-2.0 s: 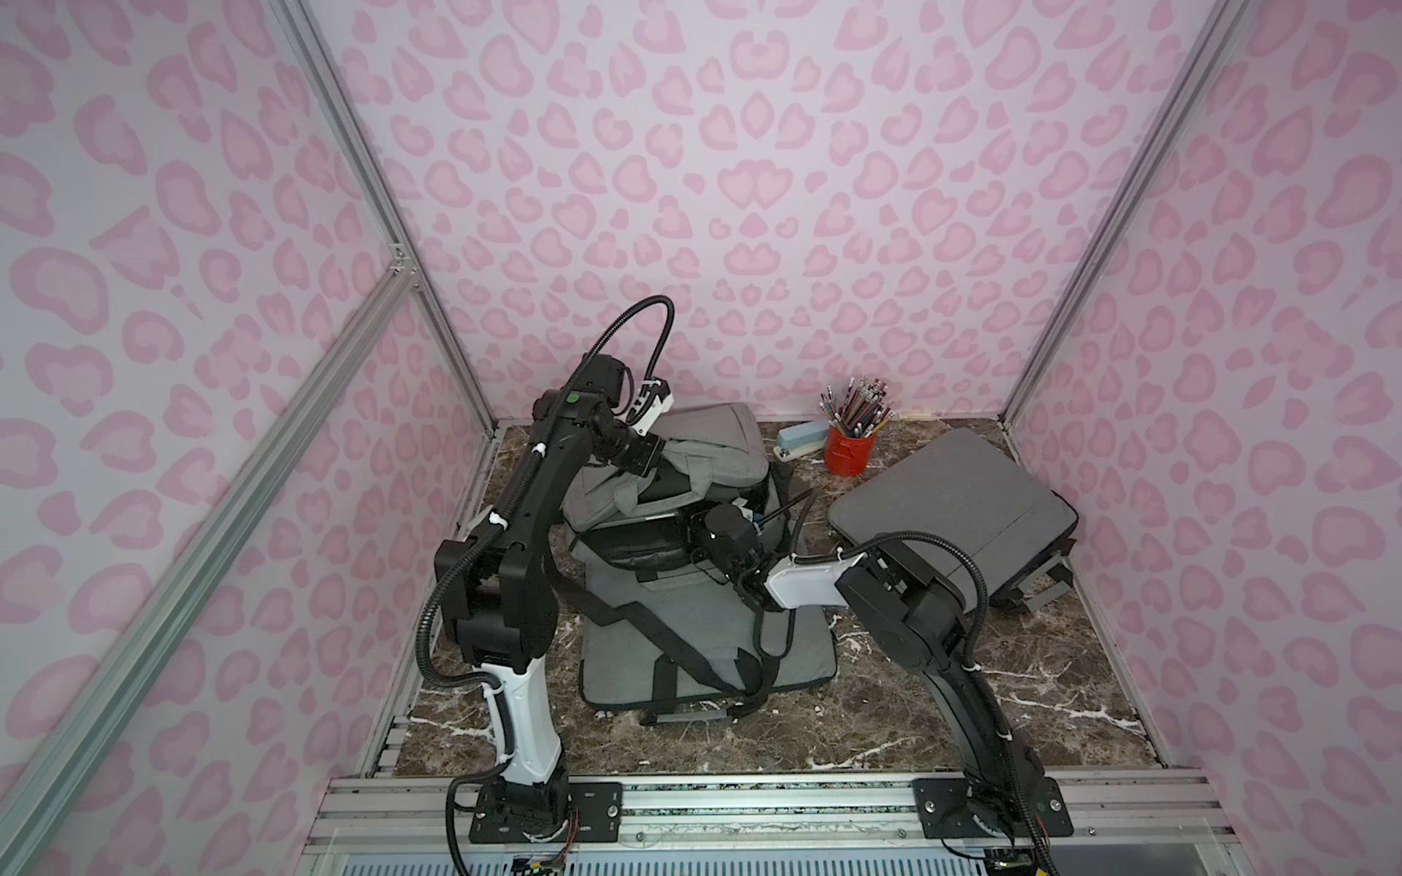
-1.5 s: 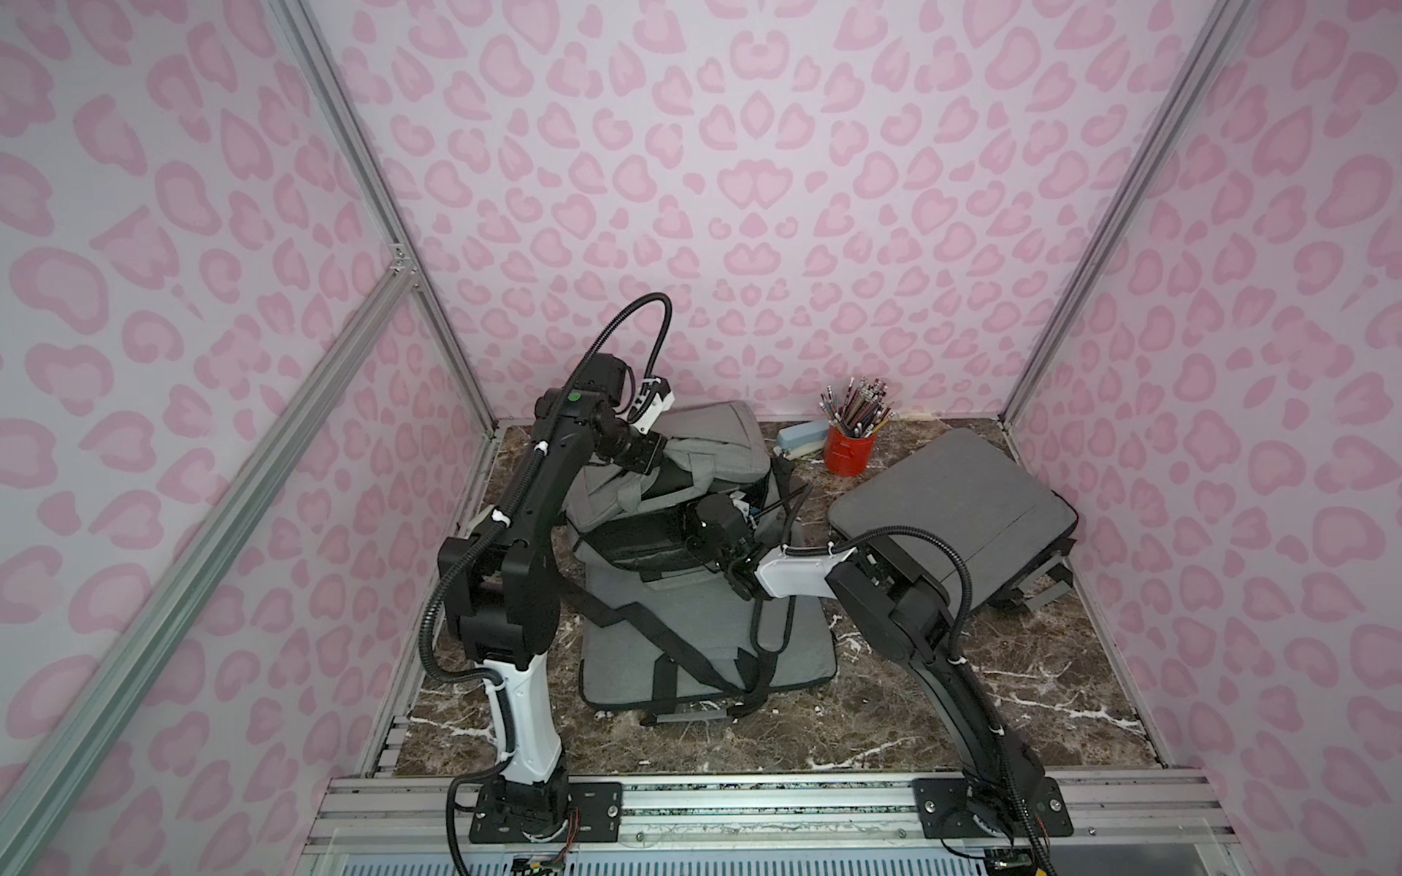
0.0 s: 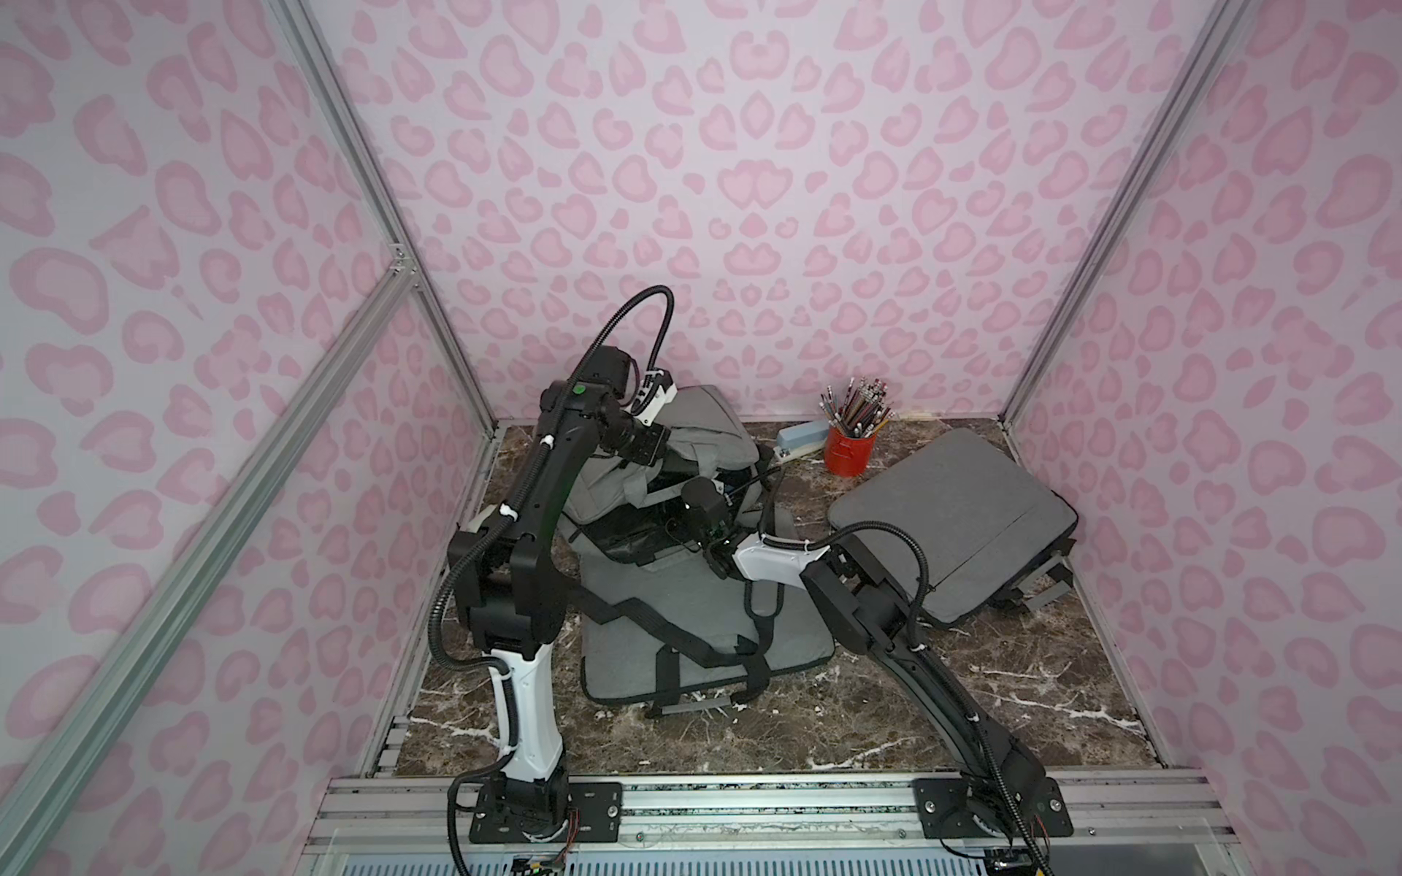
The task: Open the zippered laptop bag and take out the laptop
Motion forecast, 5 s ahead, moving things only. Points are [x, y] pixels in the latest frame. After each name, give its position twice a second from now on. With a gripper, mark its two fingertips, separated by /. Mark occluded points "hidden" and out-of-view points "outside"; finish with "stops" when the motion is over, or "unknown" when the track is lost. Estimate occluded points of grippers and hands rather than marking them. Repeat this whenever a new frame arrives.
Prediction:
silver laptop: hidden hidden hidden [679, 495] [687, 496] [708, 504] [754, 524] [821, 525] [855, 516] stops
robot's left gripper: [666, 452]/[668, 453] [667, 454]/[669, 455] [660, 459]/[661, 459] [653, 467]/[654, 468] [658, 476]/[660, 477] [652, 478]/[653, 479] [655, 479]/[656, 481] [664, 495]/[665, 496] [650, 497]/[664, 515] [603, 551]/[640, 551] [576, 600]/[612, 576]
robot's right gripper: [652, 472]/[652, 484] [654, 475]/[654, 476] [672, 483]/[673, 486] [685, 498]/[685, 501] [714, 508]/[715, 512] [733, 515]/[734, 518] [780, 545]/[781, 549] [866, 530]/[868, 533] [882, 526]/[884, 530] stops

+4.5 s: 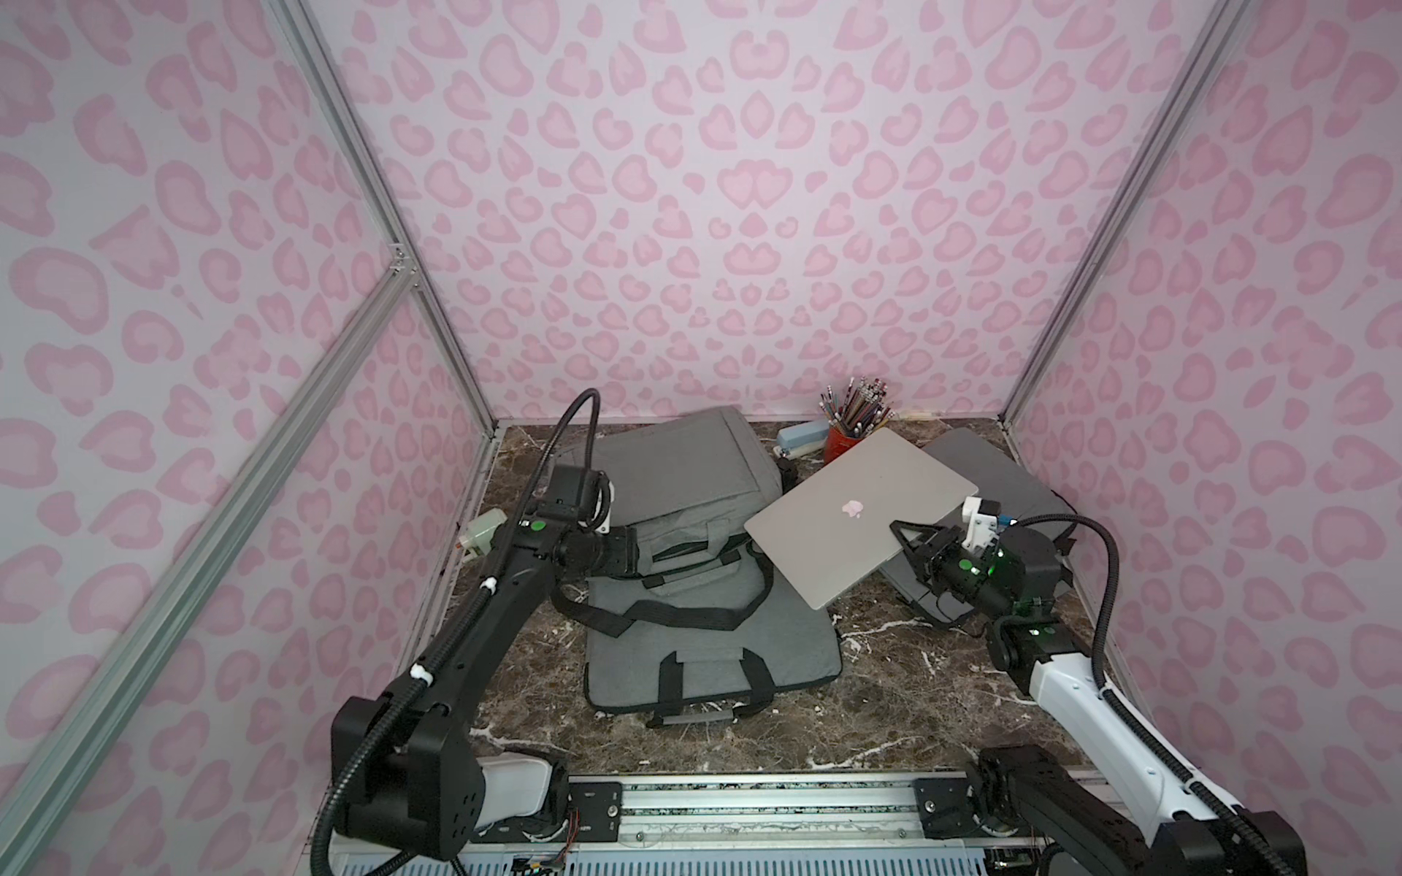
grey laptop bag with shoulder strap: [666, 495] [666, 495] [666, 495] [666, 495] [666, 493] [668, 491] [670, 491] [673, 488] [676, 483] [663, 476] [646, 471]
robot's left gripper: [600, 557]/[638, 554] [574, 601]/[611, 576] [580, 642]/[607, 610] [593, 627]/[605, 613] [589, 570]/[591, 568] [570, 539]/[575, 534] [562, 554]/[589, 529] [574, 588]/[601, 557] [583, 557]/[596, 540] [574, 527]/[574, 526] [549, 520]/[550, 518]

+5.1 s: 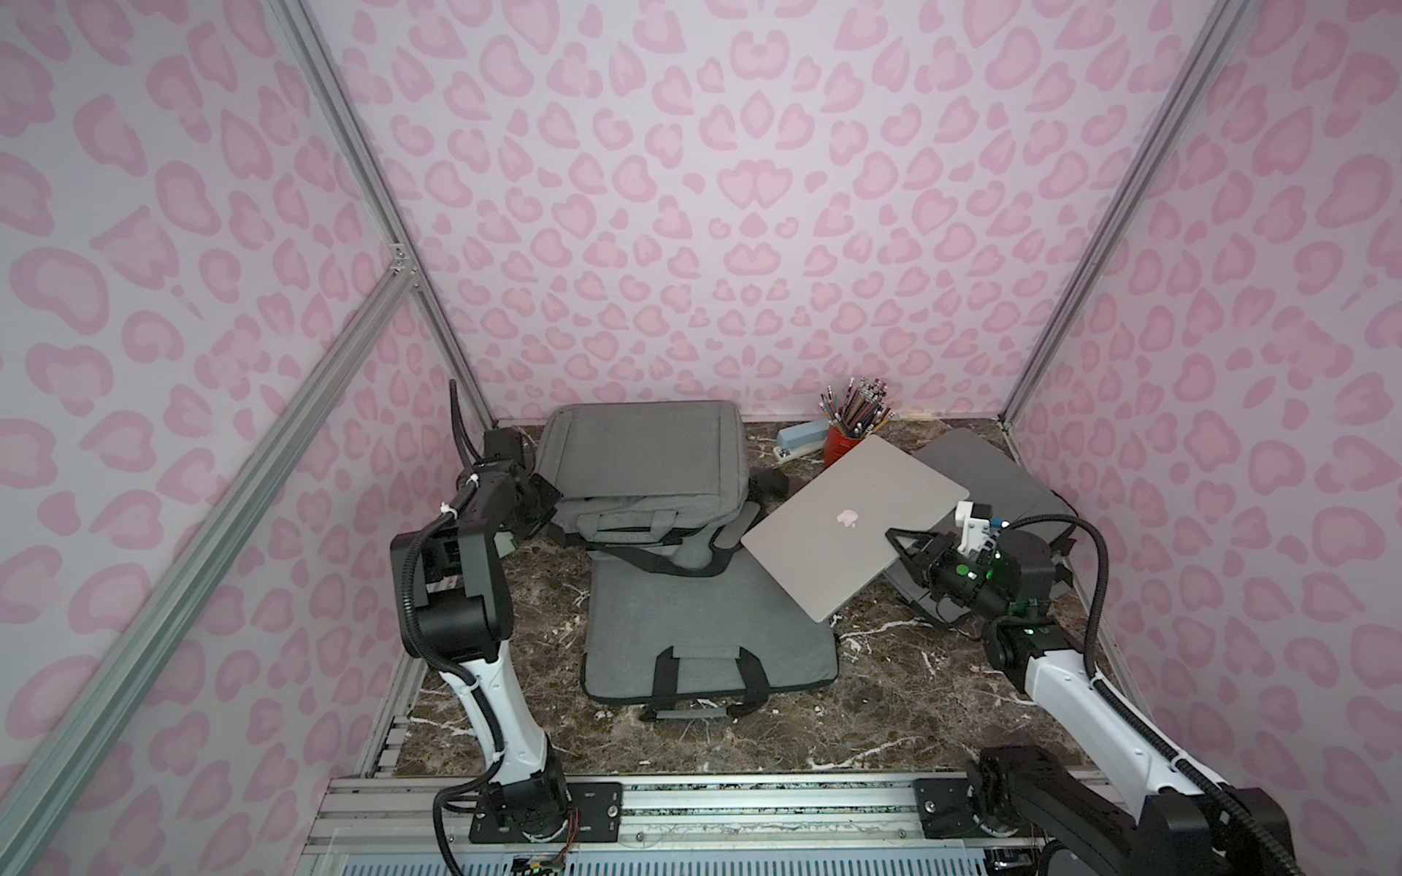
silver laptop: [852, 523] [841, 528] [839, 522] [846, 517] [850, 518] [854, 519] [859, 519] [854, 521] [826, 541] [811, 548] [790, 564]
flat grey laptop sleeve with handles: [708, 624] [708, 624] [708, 624] [710, 624] [721, 623] [732, 622] [769, 624] [782, 626] [778, 626] [790, 630] [797, 635]
robot's left gripper: [547, 517]/[548, 516] [530, 513]/[555, 490] [558, 578]/[591, 552] [590, 601]/[621, 581] [599, 596]/[628, 589] [629, 599]/[649, 600] [664, 623]/[683, 624] [654, 617]/[683, 616] [630, 595]/[663, 591] [657, 621]/[684, 617] [628, 590]/[665, 585]
robot's right gripper: [889, 532]/[889, 535] [880, 530]/[881, 533] [878, 523]/[879, 526] [885, 520]/[886, 523] [892, 521]/[893, 523] [895, 521]/[896, 523] [898, 520]/[899, 523] [894, 520]/[895, 522] [868, 534]/[869, 536] [856, 537]/[857, 539] [834, 550]/[835, 552]

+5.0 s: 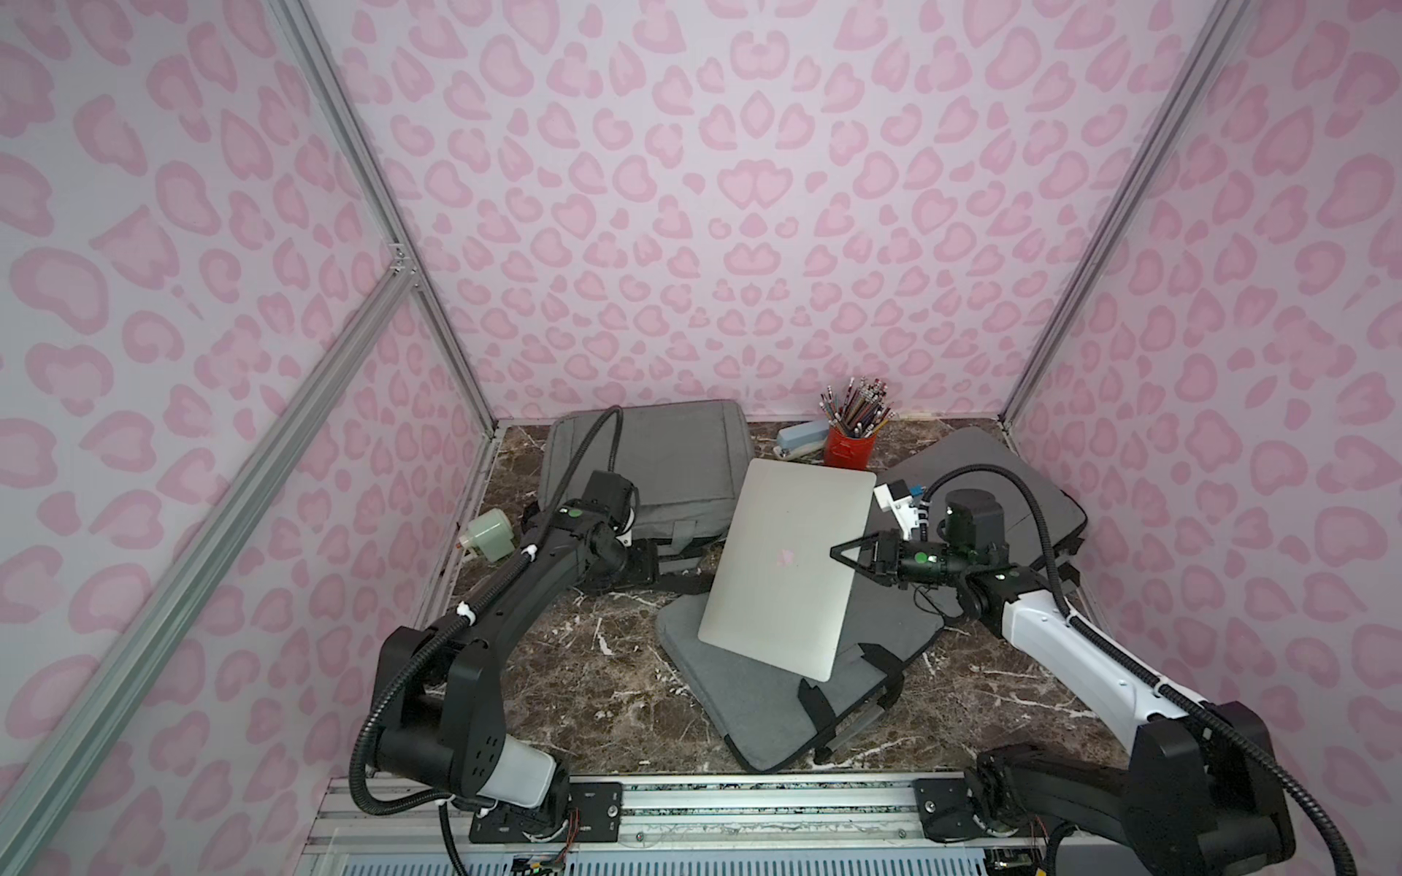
silver laptop: [789, 565] [695, 626] [643, 657] [619, 658] [637, 673] [617, 652] [591, 647] stops
robot's left gripper: [623, 585]/[660, 579] [591, 526]/[631, 515] [598, 532]/[637, 520] [598, 543]/[637, 531] [601, 547]/[640, 535] [604, 550]/[642, 538] [606, 556]/[644, 544] stops
robot's right gripper: [831, 552]/[832, 554] [737, 601]/[739, 603] [683, 627]/[685, 630] [659, 629]/[661, 631] [679, 650]/[681, 652] [656, 629]/[658, 631] [630, 624]/[633, 627] [625, 621]/[632, 627] [633, 615]/[648, 623] [621, 618]/[638, 623] [623, 625]/[643, 629]

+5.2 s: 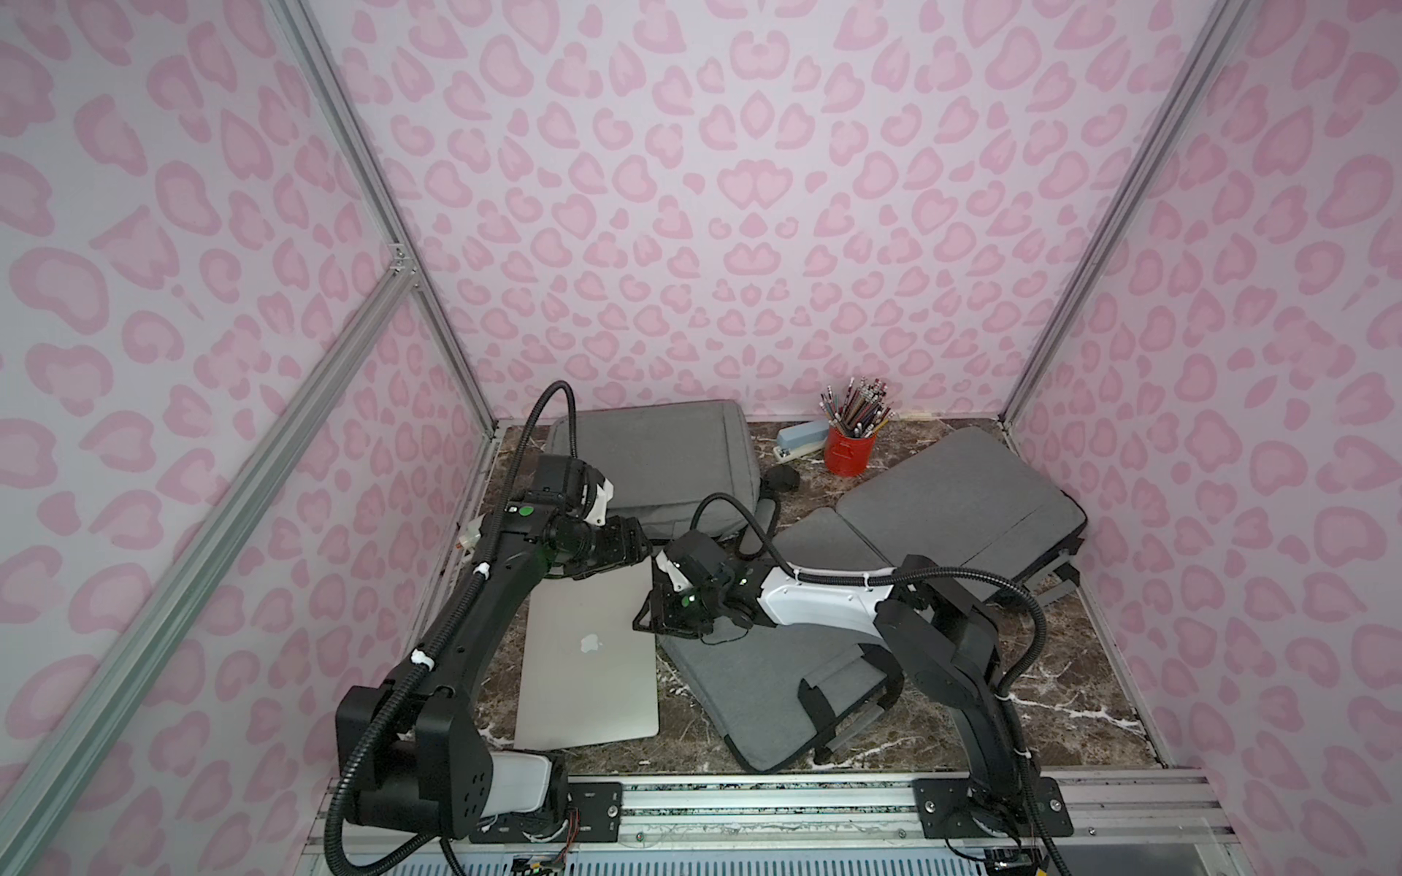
flat grey laptop sleeve with handles: [797, 635] [797, 635] [797, 635] [797, 635] [797, 635] [797, 633] [794, 636] [789, 632] [773, 595] [732, 564] [722, 559]
robot's left gripper: [614, 561]/[651, 550] [635, 592]/[672, 583] [658, 617]/[692, 609] [658, 616]/[693, 611] [652, 613]/[685, 612] [666, 613]/[694, 612] [680, 613]/[682, 613] [670, 604]/[672, 604] [653, 548]/[656, 548] [638, 494]/[641, 494] [641, 494]/[644, 494]
robot's right gripper: [633, 627]/[655, 630] [691, 617]/[714, 619] [806, 596]/[837, 602] [872, 610]/[912, 625] [894, 627]/[934, 649] [893, 625]/[925, 645] [903, 625]/[904, 626] [903, 631]/[905, 633] [891, 588]/[893, 590] [830, 574]/[832, 575] [806, 582]/[808, 583]

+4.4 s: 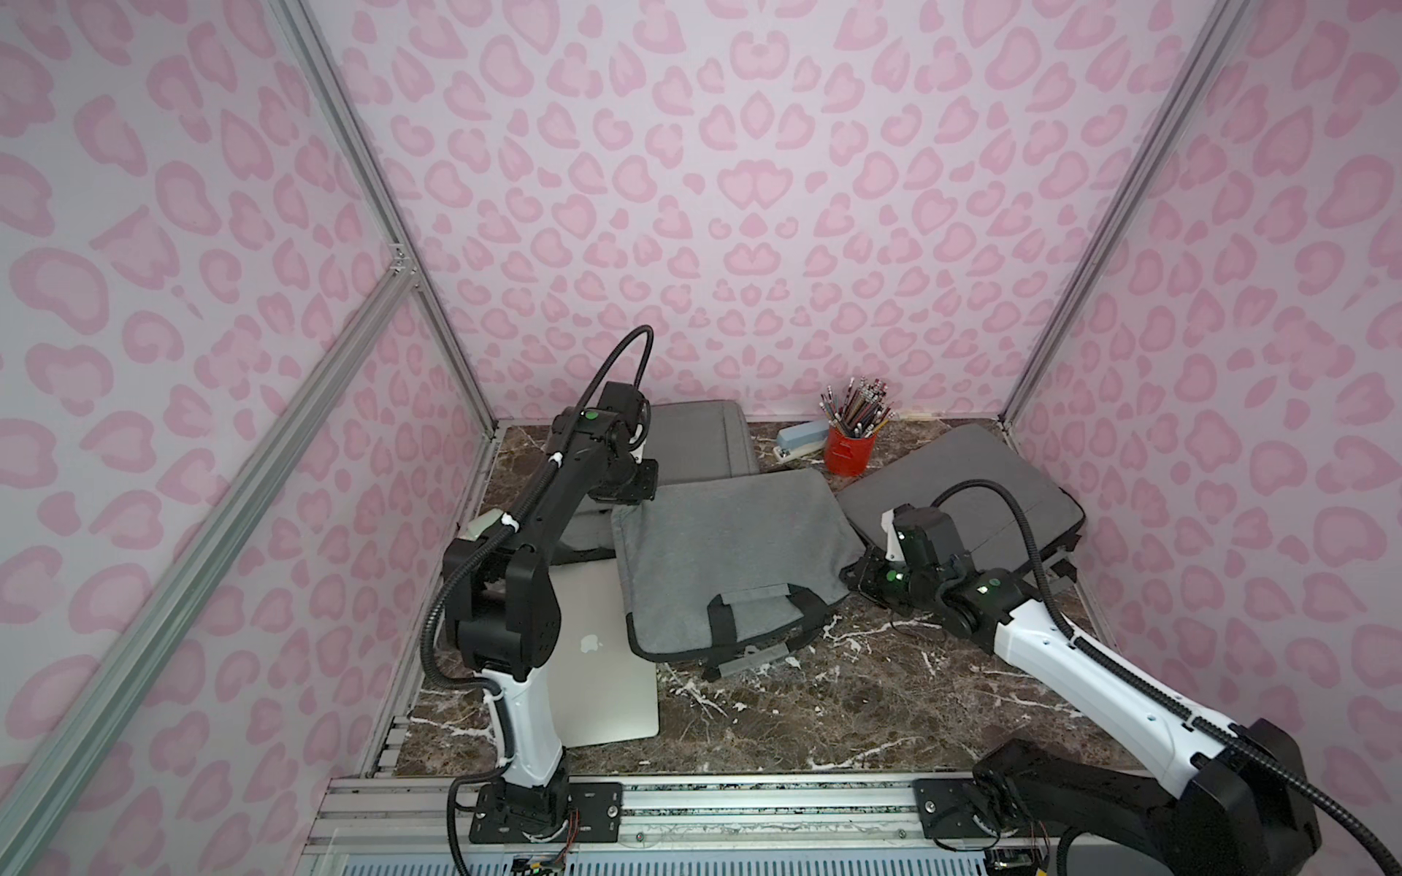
flat grey laptop sleeve with handles: [734, 565] [724, 560] [716, 555] [712, 550] [712, 547] [722, 554] [731, 557] [735, 558] [756, 566] [777, 577] [785, 595]
robot's left gripper: [640, 500]/[642, 500] [641, 492]/[643, 493] [634, 479]/[636, 480] [629, 468]/[631, 469] [627, 471]/[630, 471] [634, 487]/[636, 488] [639, 491]/[641, 491] [643, 487]/[645, 487] [655, 498]/[657, 498] [666, 534]/[682, 533] [673, 551]/[705, 548]
robot's right gripper: [840, 575]/[842, 576] [808, 581]/[810, 582] [805, 581]/[807, 583] [802, 578]/[804, 580] [804, 577]/[806, 579] [814, 573]/[816, 575] [823, 573]/[825, 575] [827, 578]/[829, 580] [848, 581]/[850, 583] [888, 580]/[890, 582] [891, 595]/[893, 597]

